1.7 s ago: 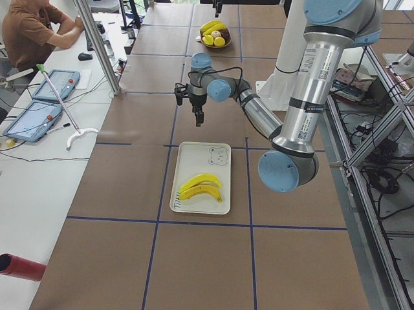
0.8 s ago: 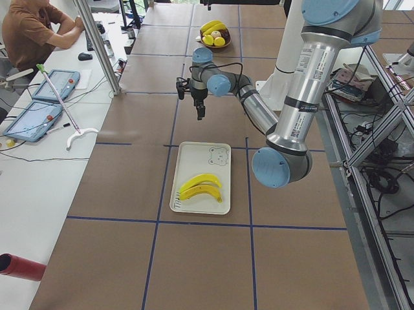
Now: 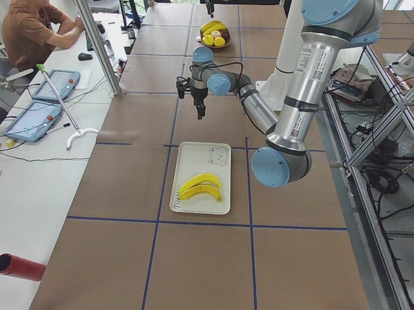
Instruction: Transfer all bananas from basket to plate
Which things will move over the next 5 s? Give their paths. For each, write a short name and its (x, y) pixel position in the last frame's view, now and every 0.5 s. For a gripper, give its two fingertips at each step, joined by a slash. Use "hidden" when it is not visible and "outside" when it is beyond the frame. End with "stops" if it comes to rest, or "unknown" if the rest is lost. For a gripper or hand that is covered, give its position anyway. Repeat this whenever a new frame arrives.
curved yellow banana: (210, 25) (210, 25) (210, 25) (210, 25) (210, 25) (210, 24) (210, 23) (211, 23) (207, 18) (204, 14) (200, 13)
robot's right gripper: (213, 19)/(210, 16) (214, 20)/(211, 17) (217, 23)/(213, 21) (217, 24)/(214, 23) (217, 25)/(214, 24) (217, 25)/(215, 24) (216, 25)/(215, 24) (217, 23)/(215, 23) (217, 21)/(216, 21) (214, 16)/(212, 15) (200, 10)/(198, 8)

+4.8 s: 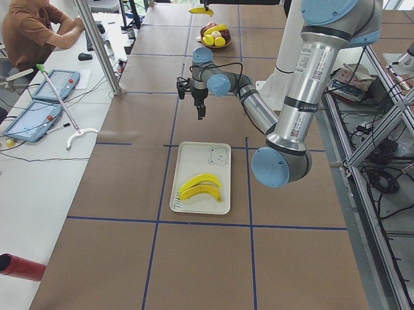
curved yellow banana: (202, 11) (198, 17) (194, 22) (197, 30) (207, 40) (217, 50) (223, 56) (224, 57) (224, 57) (224, 57) (218, 64)
robot's left gripper: (200, 119)/(197, 107) (200, 119)/(197, 106) (199, 116)/(196, 103) (199, 103)/(196, 89) (199, 85)/(195, 70) (202, 74)/(198, 58) (203, 67)/(200, 51) (210, 66)/(206, 50) (214, 65)/(211, 51) (214, 61)/(213, 54) (213, 61)/(212, 54)
robot's right gripper: (206, 12)/(205, 11) (192, 6)/(191, 5) (189, 16)/(189, 15) (203, 33)/(202, 32) (214, 50)/(214, 48) (220, 55)/(219, 53) (223, 57)/(222, 55) (224, 58)/(223, 56) (224, 58)/(223, 56) (224, 57)/(223, 56) (226, 54)/(224, 51)

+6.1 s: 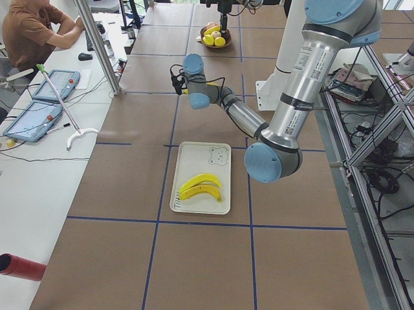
curved yellow banana: (202, 87) (197, 103) (193, 119) (194, 130) (202, 139) (207, 154) (206, 161) (202, 162) stops
robot's left gripper: (197, 95)/(195, 88) (190, 121)/(187, 114) (187, 129)/(184, 122) (185, 134)/(184, 128) (196, 141)/(196, 137) (201, 159)/(200, 156) (197, 164)/(197, 162) (195, 162)/(195, 158) (192, 145)/(192, 139) (194, 126)/(194, 116) (194, 116)/(194, 106)
robot's right gripper: (222, 37)/(221, 33) (220, 38)/(219, 33) (218, 37)/(218, 32) (217, 36)/(217, 31) (216, 34)/(216, 29) (215, 31)/(215, 26) (215, 30)/(214, 25) (214, 30)/(214, 24) (215, 25)/(214, 19) (216, 17)/(214, 10) (217, 13)/(212, 6)

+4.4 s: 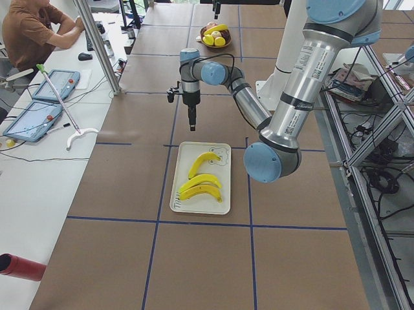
yellow banana: (215, 28) (215, 28) (215, 28) (215, 28) (215, 29) (214, 29) (212, 28) (207, 25) (203, 22) (202, 23) (210, 38)
robot's left gripper: (193, 132)/(193, 122) (194, 117)/(194, 107) (194, 115)/(194, 104) (194, 114)/(194, 103) (195, 114)/(194, 103) (195, 114)/(194, 103) (195, 113)/(195, 102) (195, 113)/(195, 102) (195, 109)/(195, 98) (193, 97)/(191, 84) (194, 83)/(191, 67)
robot's right gripper: (216, 20)/(214, 13) (216, 13)/(213, 5) (217, 17)/(212, 10) (220, 26)/(215, 20) (223, 32)/(218, 25) (223, 33)/(218, 27) (222, 32)/(220, 29) (221, 29)/(219, 25) (217, 21)/(215, 18) (206, 26)/(205, 24) (211, 44)/(210, 42)

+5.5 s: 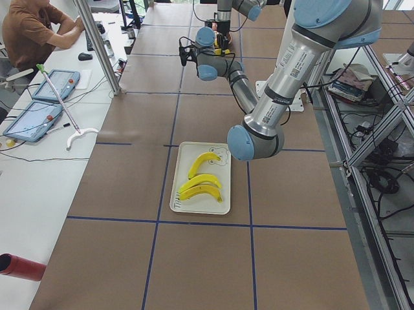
yellow banana: (217, 52) (218, 55) (218, 57) (218, 59) (217, 60) (217, 61) (213, 69) (207, 80) (201, 91) (198, 105) (199, 121)
robot's left gripper: (199, 75)/(196, 59) (204, 71)/(201, 55) (207, 69)/(205, 54) (214, 69)/(211, 53) (217, 67)/(216, 55) (217, 65)/(216, 57) (215, 65)/(214, 58) (209, 71)/(207, 64) (200, 90)/(198, 82) (193, 108)/(192, 101) (189, 121)/(190, 114)
robot's right gripper: (222, 56)/(220, 54) (228, 63)/(225, 61) (229, 62)/(226, 60) (228, 61)/(226, 59) (228, 61)/(225, 59) (228, 61)/(225, 59) (232, 53)/(226, 51) (235, 41)/(229, 38) (224, 35)/(221, 30) (218, 35)/(217, 28) (217, 35)/(216, 28)

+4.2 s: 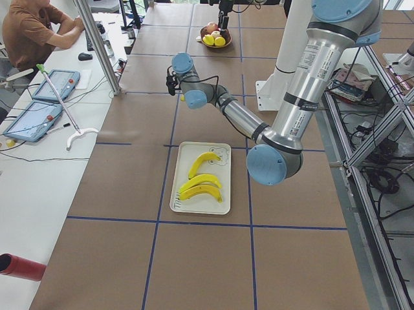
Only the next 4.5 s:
yellow banana: (198, 96) (198, 112) (199, 128) (199, 144) (198, 152) (197, 160) (197, 162) (197, 162) (197, 162) hidden
robot's left gripper: (197, 99)/(196, 92) (191, 113)/(191, 106) (189, 130)/(191, 124) (193, 151)/(195, 146) (190, 160)/(192, 156) (191, 163)/(194, 159) (187, 163)/(191, 155) (184, 154)/(190, 145) (167, 160)/(174, 146) (166, 200)/(173, 179)
robot's right gripper: (221, 35)/(218, 29) (218, 34)/(216, 28) (217, 36)/(215, 29) (216, 36)/(215, 29) (216, 36)/(215, 29) (216, 36)/(215, 29) (216, 36)/(215, 29) (212, 31)/(211, 24) (205, 19)/(203, 11) (202, 6)/(200, 1)

